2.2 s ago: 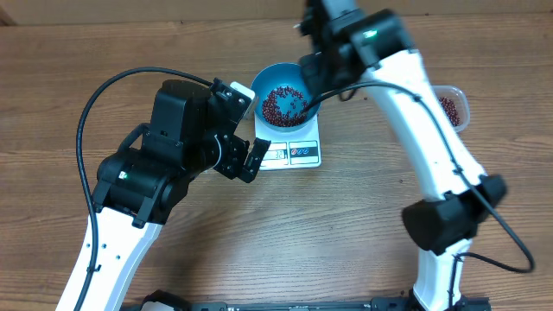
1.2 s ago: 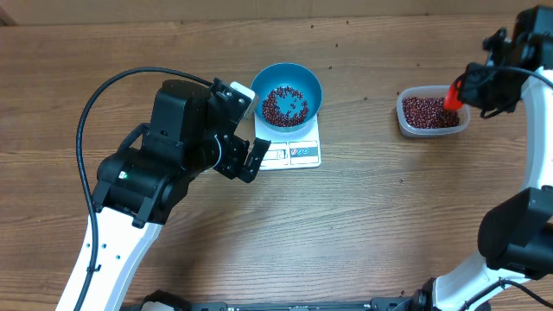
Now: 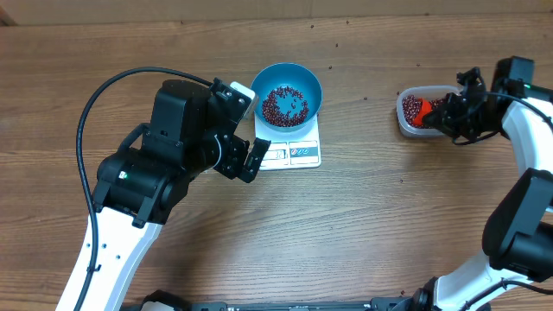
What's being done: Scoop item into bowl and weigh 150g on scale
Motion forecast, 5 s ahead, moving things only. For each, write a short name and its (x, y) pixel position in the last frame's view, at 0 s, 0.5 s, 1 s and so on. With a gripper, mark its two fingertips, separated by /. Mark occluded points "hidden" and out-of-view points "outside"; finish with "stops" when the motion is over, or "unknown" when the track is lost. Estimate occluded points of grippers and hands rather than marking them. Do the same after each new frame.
red measuring scoop: (427, 114) (445, 108) (442, 95) (386, 85) (326, 82) (310, 75) (307, 74) (304, 74) (303, 72) (390, 54) (466, 69)
robot's right gripper: (426, 121)/(426, 121) (459, 119)/(459, 119) (453, 109)/(453, 109) (397, 101)/(397, 101) (332, 91)/(332, 91) (312, 92)/(312, 92) (316, 90)/(316, 90) (312, 95)/(312, 95) (309, 94)/(309, 94) (389, 70)/(389, 70) (477, 88)/(478, 88)

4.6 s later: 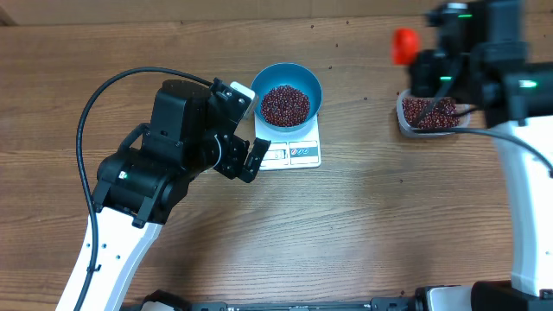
red measuring scoop: (412, 50) (480, 74) (451, 103) (438, 109) (428, 113) (432, 112) (430, 106) (404, 95) (353, 75) (313, 74) (299, 67)
robot's right gripper: (417, 70)/(417, 70) (476, 90)/(476, 90) (452, 111)/(453, 111) (438, 121)/(438, 121) (421, 118)/(421, 119) (441, 117)/(441, 117) (453, 116)/(453, 116) (421, 106)/(421, 106) (370, 85)/(370, 85) (321, 83)/(321, 83) (308, 89)/(309, 89)

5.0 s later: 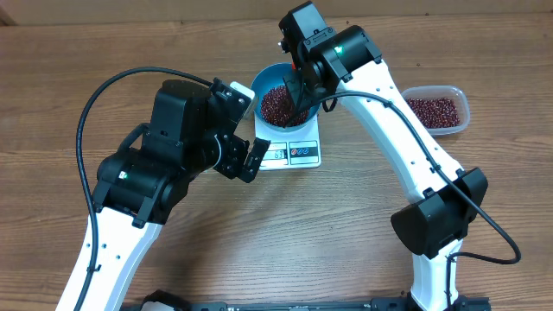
red measuring scoop: (299, 67) hidden hidden hidden hidden (445, 113) (436, 114) (426, 114) (428, 111) (437, 101) (409, 88)
robot's right gripper: (308, 89)/(309, 89) (306, 88)/(306, 88) (305, 88)/(306, 88) (326, 83)/(326, 83) (451, 69)/(451, 69) (449, 108)/(449, 108) (434, 116)/(434, 116) (417, 118)/(417, 118) (434, 115)/(434, 115) (448, 109)/(448, 109) (421, 99)/(421, 99)

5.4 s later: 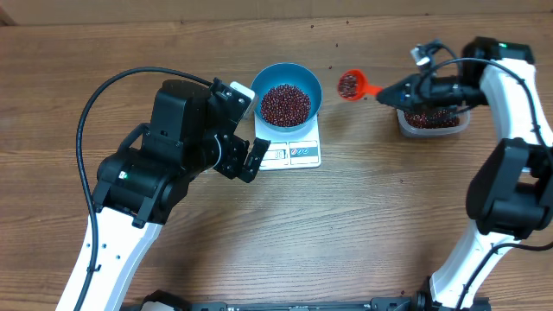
red measuring scoop: (359, 87) (317, 92) (313, 80) (310, 70) (312, 67) (309, 68) (303, 68) (325, 67) (426, 62) (468, 73) (442, 112)
robot's right gripper: (375, 99)/(375, 99) (332, 101)/(332, 101) (321, 85)/(321, 85) (317, 89)/(318, 89) (320, 85)/(320, 85) (316, 87)/(316, 87) (312, 87)/(313, 87) (324, 83)/(324, 83) (431, 70)/(431, 70) (466, 87)/(466, 87) (444, 119)/(444, 119)

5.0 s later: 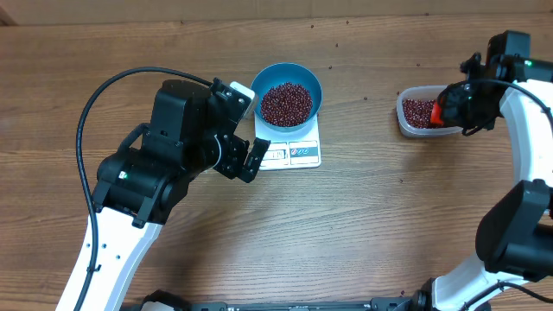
red measuring scoop: (442, 112) (431, 114) (429, 116) (434, 116) (431, 112) (445, 106) (420, 95) (366, 79) (321, 68) hidden hidden
robot's right gripper: (444, 119)/(444, 119) (426, 126)/(426, 126) (417, 126)/(417, 126) (435, 125)/(435, 125) (431, 120)/(431, 120) (453, 119)/(453, 119) (441, 112)/(441, 112) (377, 89)/(377, 89) (315, 87)/(315, 87) (309, 90)/(309, 90) (306, 91)/(306, 91)

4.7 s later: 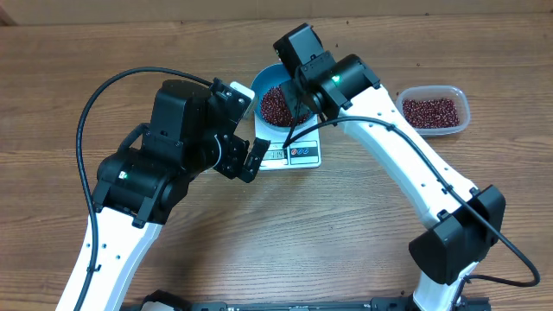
red measuring scoop: hidden hidden (340, 47) (435, 50) hidden hidden hidden hidden hidden (433, 98) (402, 83)
robot's right gripper: (306, 90)/(306, 90) (304, 91)/(305, 91) (346, 67)/(346, 67) (434, 69)/(434, 69) (434, 109)/(435, 109) (430, 109)/(430, 109) (417, 117)/(417, 117) (412, 119)/(412, 119) (431, 113)/(431, 113) (441, 109)/(441, 110) (413, 101)/(413, 101)

